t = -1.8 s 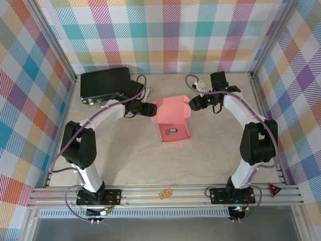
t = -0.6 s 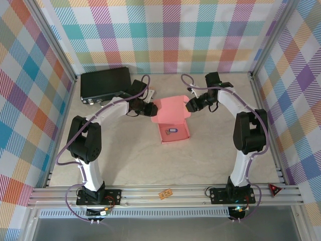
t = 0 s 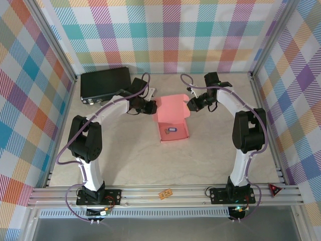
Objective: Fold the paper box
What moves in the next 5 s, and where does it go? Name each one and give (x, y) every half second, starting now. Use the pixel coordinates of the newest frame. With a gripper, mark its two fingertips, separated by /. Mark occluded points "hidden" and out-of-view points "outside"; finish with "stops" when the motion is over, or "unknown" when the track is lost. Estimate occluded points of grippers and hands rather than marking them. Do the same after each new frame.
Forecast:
pink paper box: (172, 116) (170, 114) (169, 111) (168, 111) (167, 111) (167, 112) (167, 112) (167, 112) (166, 113) (166, 114) (166, 116)
small blue key tag: (172, 130) (169, 127) (168, 123) (167, 120) (166, 120) (166, 120) stops
robot's left gripper: (154, 110)/(155, 110) (154, 107)/(154, 107) (153, 103)/(153, 103) (152, 102)/(152, 102) (150, 104)/(153, 104) (151, 104)/(153, 104) (151, 104)/(153, 104) (152, 104)/(153, 104) (152, 105)/(152, 105) (151, 108)/(153, 108) (152, 110)/(154, 110)
robot's right gripper: (187, 108)/(188, 108) (187, 109)/(187, 109) (185, 106)/(185, 106) (183, 105)/(184, 105) (181, 105)/(183, 105) (181, 107)/(184, 106) (181, 109)/(184, 108) (179, 110)/(181, 110) (179, 111)/(179, 110) (179, 114)/(179, 114) (179, 115)/(179, 115)

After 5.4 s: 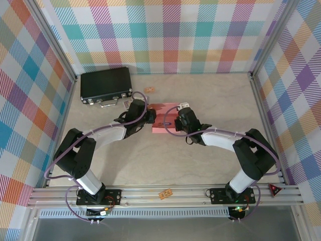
pink paper box: (166, 118) (166, 120) (165, 124) (164, 127) (164, 130) stops
robot's left gripper: (152, 113)/(154, 113) (152, 116)/(155, 116) (152, 118)/(155, 118) (153, 121)/(156, 121) (151, 126)/(155, 126) (151, 129)/(154, 129) (150, 130)/(153, 130) stops
robot's right gripper: (179, 117)/(180, 117) (180, 120)/(180, 120) (179, 123)/(180, 123) (179, 126)/(180, 126) (178, 131)/(180, 130) (178, 133)/(180, 132) (179, 135)/(181, 134) (180, 137)/(182, 137) (183, 135)/(186, 134) (194, 133)/(198, 132) (184, 106)/(189, 105)

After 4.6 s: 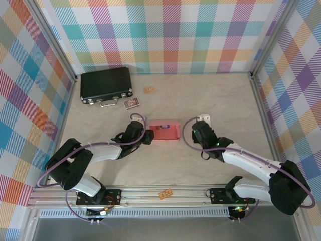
robot's left gripper: (149, 132)/(152, 132) (149, 132)/(152, 132) (146, 133)/(154, 133) (137, 138)/(147, 140) (140, 133)/(151, 133) (147, 130)/(156, 130) (151, 132)/(156, 131) (151, 137)/(156, 136) (148, 138)/(157, 136) (144, 121)/(154, 122) (149, 126)/(156, 126)
robot's right gripper: (197, 129)/(202, 129) (177, 105)/(183, 103) (169, 122)/(174, 120) (170, 129)/(176, 127) (170, 132)/(176, 130) (175, 130)/(181, 129) (176, 129)/(181, 129) (170, 121)/(174, 119) (172, 116)/(179, 114) (180, 132)/(189, 134) (175, 133)/(181, 136)

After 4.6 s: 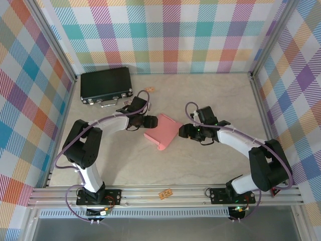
robot's left gripper: (145, 123)/(155, 123) (149, 128)/(155, 128) (151, 134)/(157, 133) (152, 134)/(156, 132) (151, 132)/(156, 130) (149, 131)/(155, 129) (149, 132)/(154, 130) (148, 131)/(153, 129) (146, 126)/(151, 124) (152, 120)/(157, 118) (155, 119)/(160, 117)
robot's right gripper: (180, 134)/(188, 136) (174, 134)/(181, 137) (170, 136)/(176, 139) (169, 134)/(173, 136) (168, 130)/(172, 132) (162, 123)/(166, 125) (158, 119)/(162, 121) (155, 118)/(160, 119) (161, 112)/(167, 114) (173, 130)/(179, 132) (171, 127)/(177, 129)

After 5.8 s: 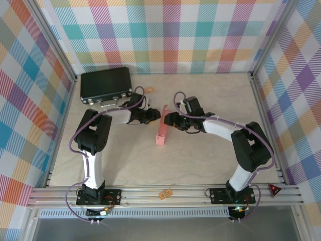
pink paper box: (162, 126) (162, 126) (162, 126) (162, 126) (162, 126) (162, 126) (166, 127) (169, 129) stops
robot's left gripper: (156, 119)/(160, 117) (153, 115)/(158, 113) (148, 107)/(156, 106) (150, 115)/(164, 115) (157, 117)/(171, 121) (160, 118)/(167, 123) (168, 119)/(172, 126) (174, 125)/(175, 133) (175, 121)/(175, 131) (174, 122)/(174, 134) (173, 124)/(173, 133)
robot's right gripper: (164, 122)/(170, 124) (164, 123)/(170, 125) (166, 122)/(173, 125) (174, 118)/(182, 121) (196, 125)/(204, 130) (197, 126)/(205, 131) (199, 128)/(206, 133) (200, 130)/(208, 135) stops

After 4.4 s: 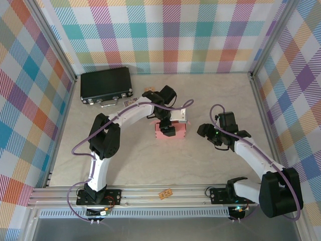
robot's left gripper: (174, 121)/(174, 133) (173, 124)/(173, 133) (173, 125)/(173, 132) (173, 124)/(173, 132) (173, 120)/(173, 133) (159, 101)/(167, 113) (140, 117)/(150, 120) (146, 118)/(153, 120) (148, 121)/(154, 123) (151, 124)/(154, 125) (152, 125)/(155, 126)
robot's right gripper: (199, 131)/(207, 136) (199, 132)/(207, 137) (199, 132)/(207, 137) (198, 132)/(206, 137) (198, 130)/(206, 135) (195, 119)/(203, 121) (189, 121)/(196, 122) (186, 124)/(192, 124) (186, 124)/(191, 124) stops

